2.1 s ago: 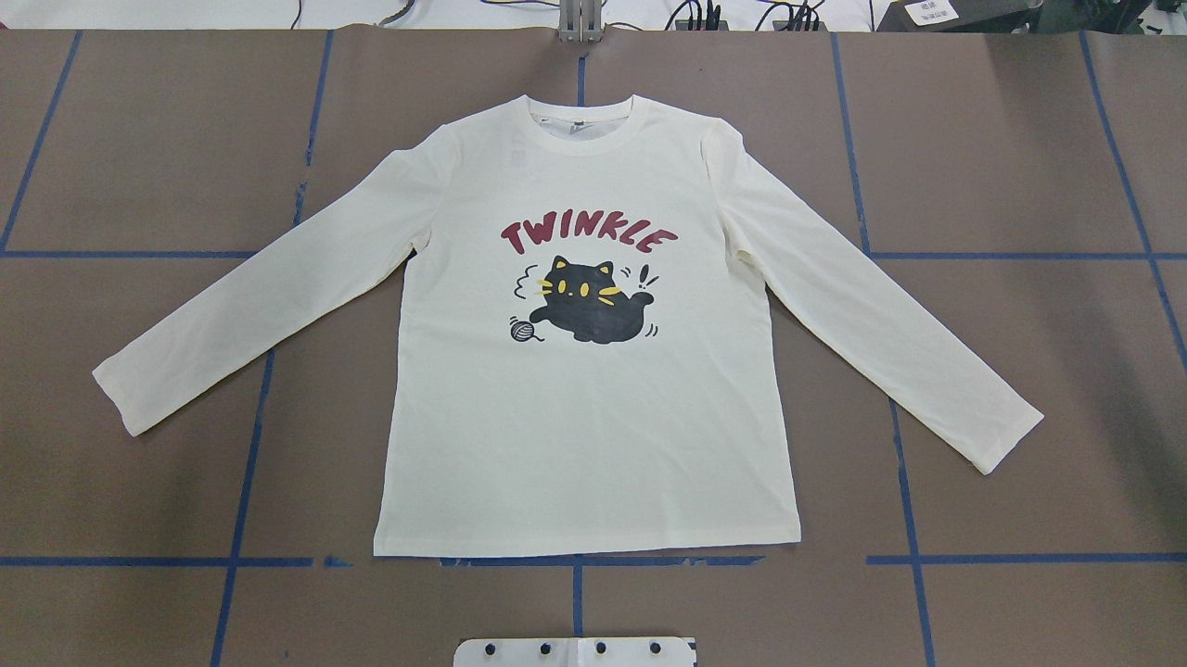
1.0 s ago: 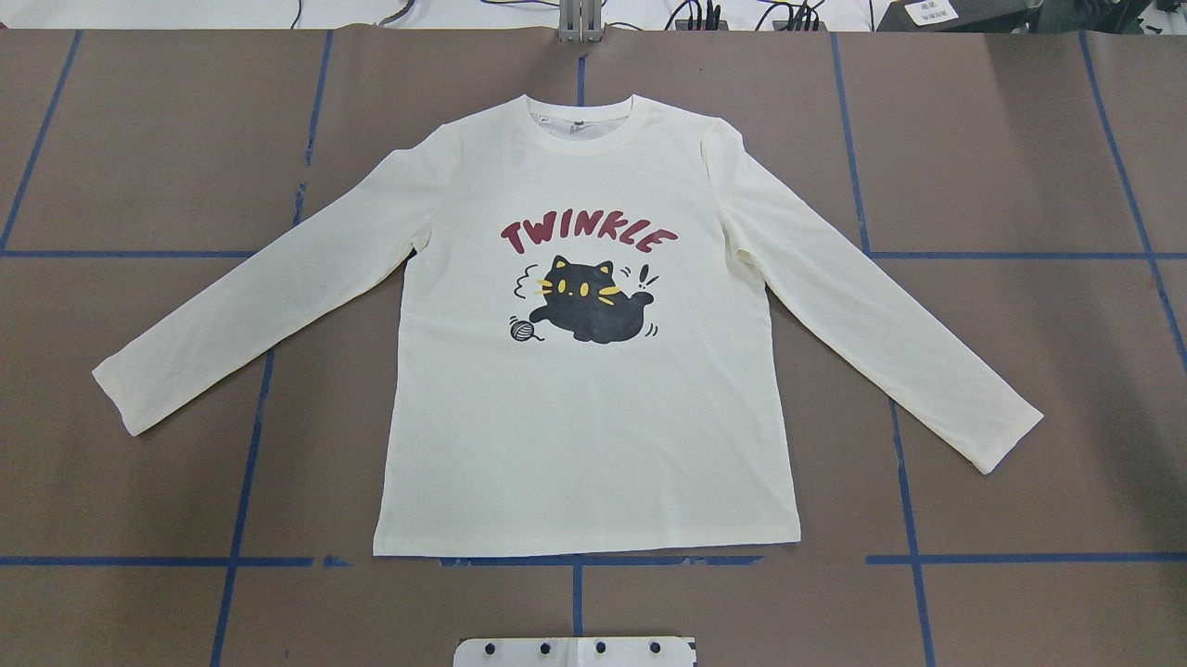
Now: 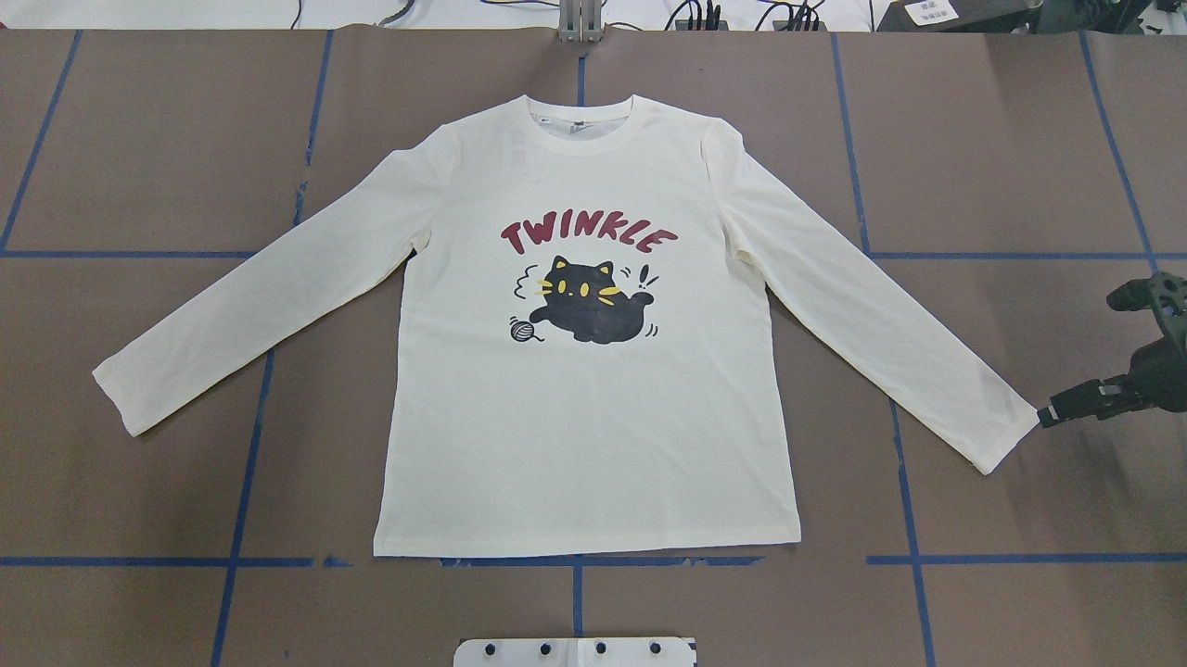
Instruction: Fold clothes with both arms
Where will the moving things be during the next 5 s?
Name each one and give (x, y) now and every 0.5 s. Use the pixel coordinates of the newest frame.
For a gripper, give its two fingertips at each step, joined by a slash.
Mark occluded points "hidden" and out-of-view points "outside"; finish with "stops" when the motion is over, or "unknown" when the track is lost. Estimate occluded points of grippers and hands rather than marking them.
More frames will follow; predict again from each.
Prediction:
white long-sleeve cat shirt: (579, 328) (579, 328) (579, 328) (579, 328) (573, 327) (557, 327) (539, 330) stops
robot's left gripper: outside outside outside outside outside outside outside outside outside (44, 308)/(111, 302) (79, 349)/(135, 341)
robot's right gripper: (1040, 419)/(1092, 413) (1009, 423)/(1053, 425) (1013, 418)/(1055, 420) (1027, 419)/(1032, 420) (996, 399)/(997, 399) (808, 277)/(809, 277) (554, 199)/(555, 199) (404, 235)/(405, 236) (333, 219)/(379, 240) (396, 163)/(469, 206) (545, 150)/(612, 193)

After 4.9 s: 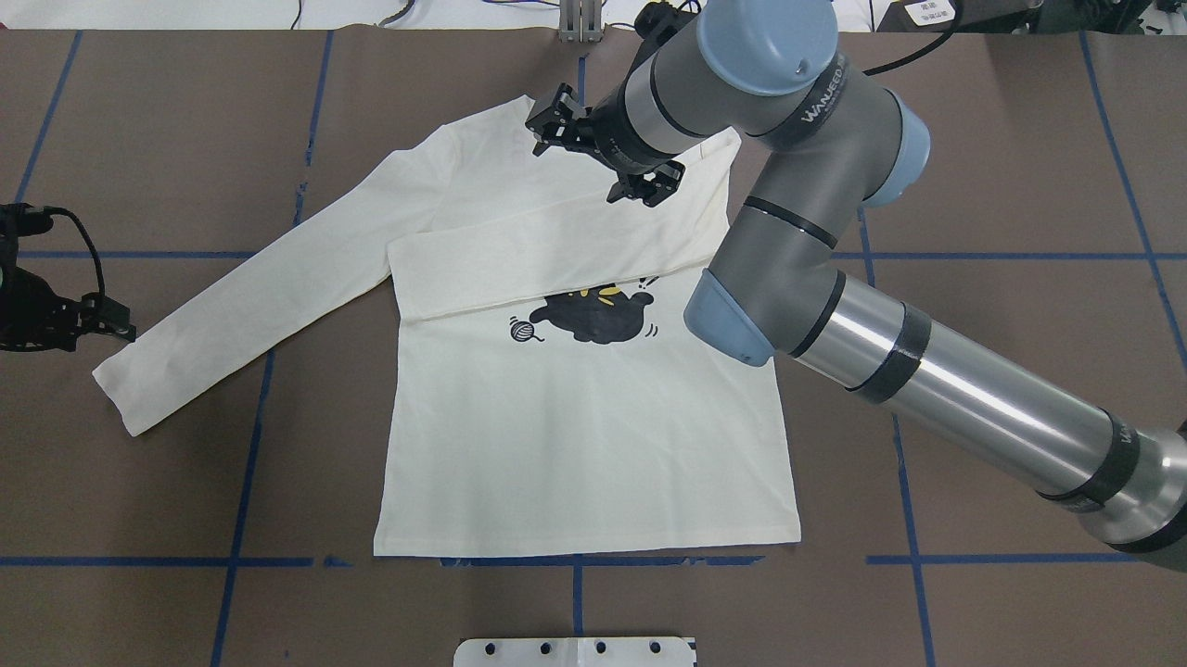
white long-sleeve cat shirt: (538, 330) (538, 330) (538, 330) (538, 330) (539, 330) (553, 331) (575, 333) (587, 335) stops
robot's left gripper: (74, 344)/(132, 336) (97, 368)/(140, 362) (91, 378)/(122, 373) (91, 379)/(119, 375) (116, 375)/(117, 374) (217, 324)/(218, 324) (471, 211)/(472, 210) (680, 253)/(682, 252) (752, 248)/(756, 245) (643, 271)/(694, 234) (534, 290)/(606, 252)
robot's right gripper: (539, 150)/(606, 193) (555, 151)/(622, 193) (554, 151)/(620, 193) (554, 152)/(620, 194) (554, 153)/(621, 195) (631, 143)/(696, 184) (794, 147)/(858, 181) (929, 155)/(992, 187) (961, 162)/(1023, 195) (936, 203)/(998, 235) (845, 299)/(910, 332)

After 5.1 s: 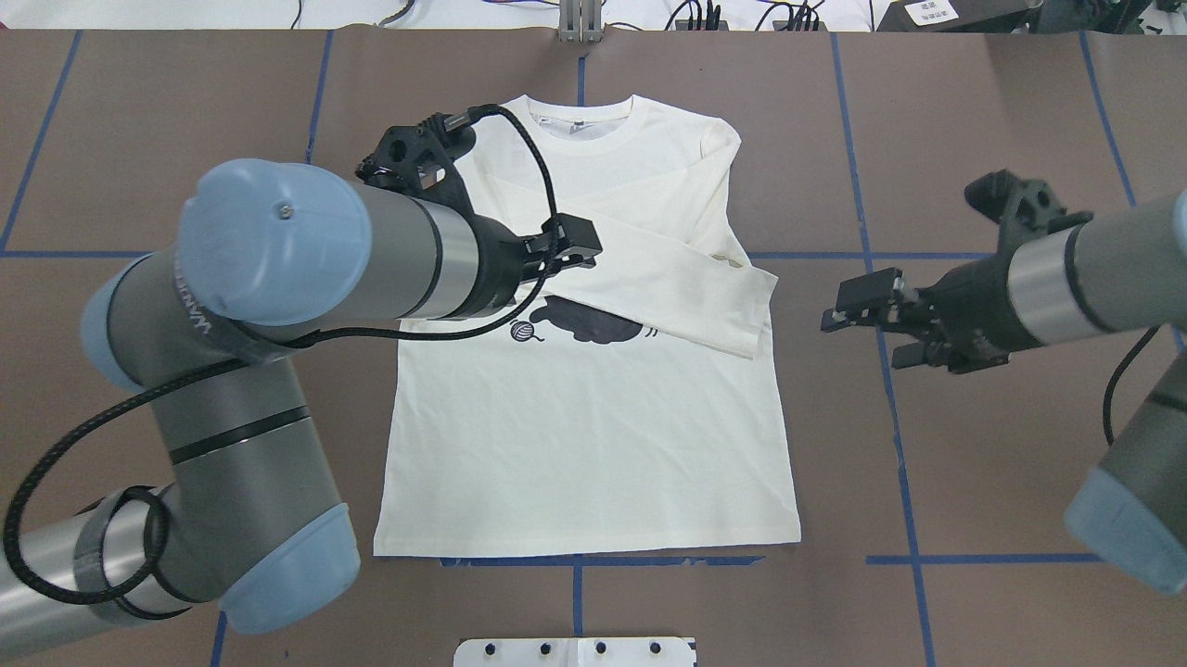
robot's left gripper: (515, 292)/(587, 257) (424, 320)/(493, 297) (407, 324)/(477, 301) (407, 325)/(477, 302) (403, 335)/(472, 309) (384, 471)/(448, 441) (357, 551)/(417, 523) (357, 566)/(412, 541) (365, 564)/(410, 544) stops
robot's right gripper: (825, 324)/(890, 357) (756, 468)/(820, 491) (753, 524)/(806, 545) (770, 528)/(792, 538) (787, 526)/(789, 526) (771, 524)/(773, 525) stops

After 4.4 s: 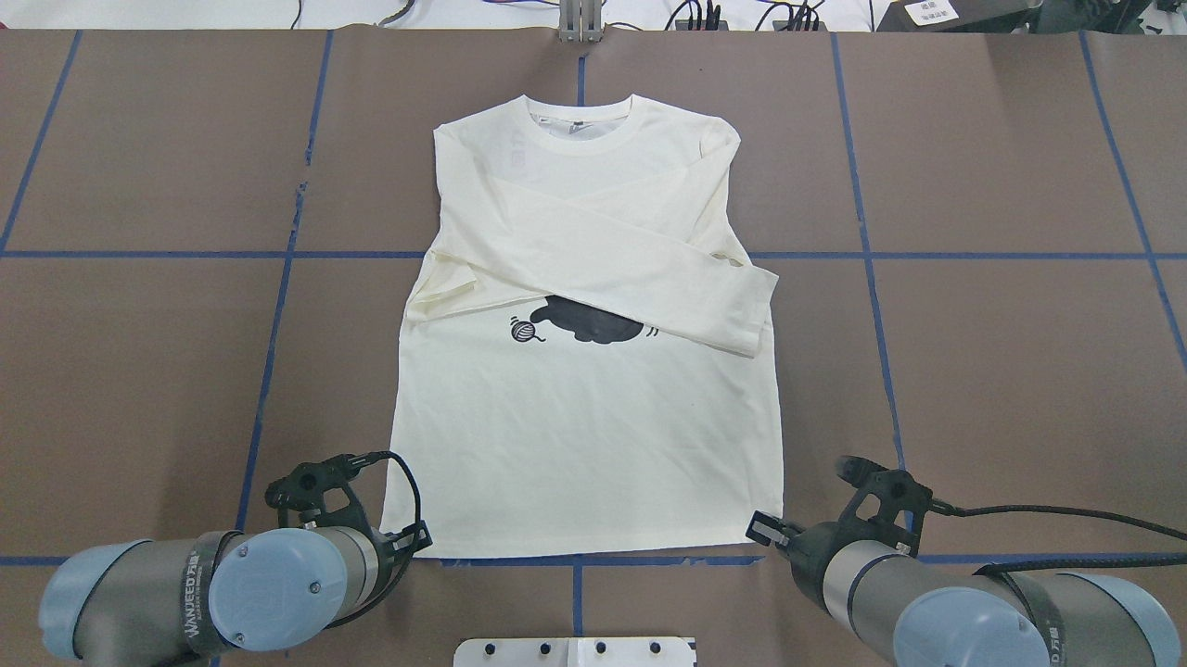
white long-sleeve cat shirt: (588, 335) (588, 335) (588, 335) (588, 344) (588, 370) (587, 337) (585, 285) (580, 256) (583, 244) stops
robot's left gripper: (365, 563)/(409, 544) (364, 561)/(406, 543) (388, 552)/(394, 550) (394, 552)/(396, 551) (386, 577)/(388, 576) (397, 445)/(398, 444) (395, 278)/(396, 277) (388, 198)/(389, 198) (395, 174)/(396, 174) (401, 171)/(406, 168) (410, 172)/(437, 156)
robot's right gripper: (768, 523)/(769, 524) (768, 523)/(769, 524) (768, 523)/(769, 523) (766, 528)/(767, 528) (782, 552)/(784, 553) (776, 417)/(778, 417) (764, 248)/(766, 248) (749, 181)/(750, 182) (749, 157)/(750, 158) (730, 147)/(749, 153) (724, 200)/(768, 216)

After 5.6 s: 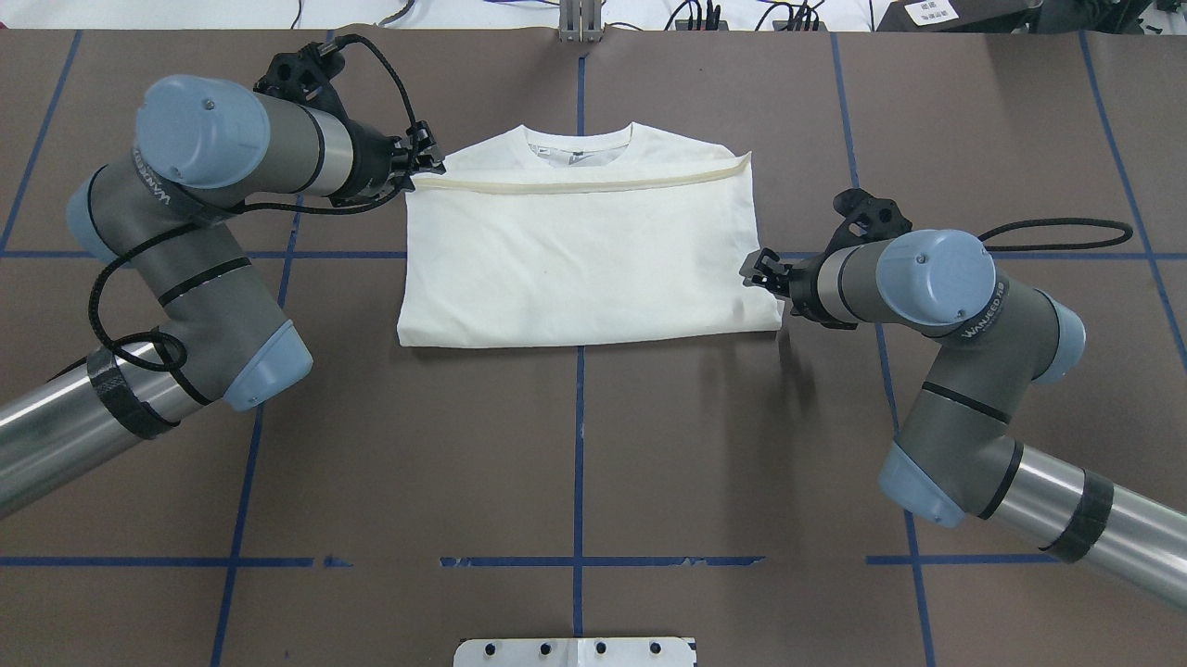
white long-sleeve cat shirt: (584, 241) (584, 241) (586, 242) (604, 257) (665, 355) (723, 448) stops
robot's left gripper: (412, 182)/(440, 166) (409, 179)/(437, 162) (409, 178)/(437, 161) (411, 175)/(439, 157) (435, 176)/(461, 154) (457, 225)/(489, 194) (490, 353)/(526, 321) (488, 423)/(523, 398) (491, 419)/(520, 398) (492, 400)/(516, 383) (495, 393)/(518, 376)
robot's right gripper: (748, 279)/(792, 306) (746, 292)/(782, 318) (763, 313)/(773, 320) (788, 349)/(789, 350) (837, 544)/(839, 545) (803, 643)/(823, 650) (772, 491)/(836, 527) (763, 343)/(819, 388) (765, 335)/(820, 379) stops

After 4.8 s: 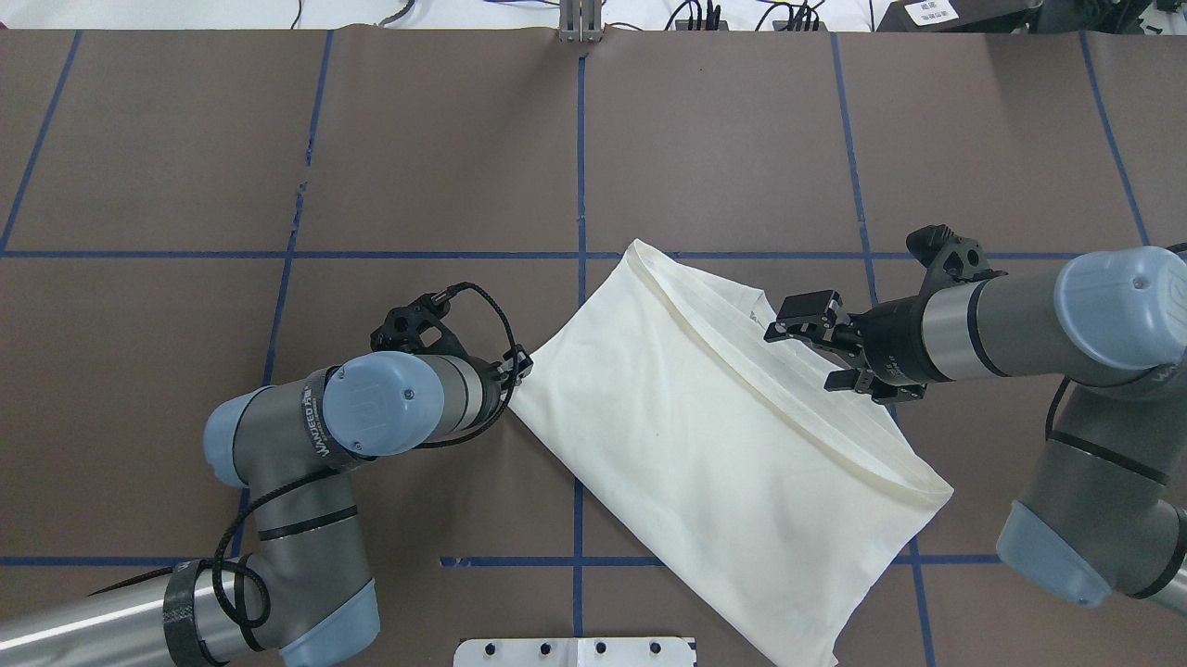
white long-sleeve cat shirt: (723, 448) (723, 448) (696, 432) (619, 368) (586, 307) stops
robot's left gripper: (492, 394)/(516, 377) (501, 391)/(523, 375) (498, 351)/(500, 350) (451, 229)/(453, 228) (489, 127)/(491, 126) (458, 141)/(486, 124) (419, 174)/(449, 156) (415, 178)/(445, 160) stops
robot's right gripper: (768, 335)/(823, 379) (768, 335)/(823, 379) (766, 335)/(821, 380) (762, 336)/(817, 381) (748, 331)/(803, 376) (662, 338)/(723, 375) (626, 390)/(697, 402) (658, 428)/(727, 425) (736, 420)/(807, 410) (677, 432)/(748, 443) (639, 426)/(687, 458)

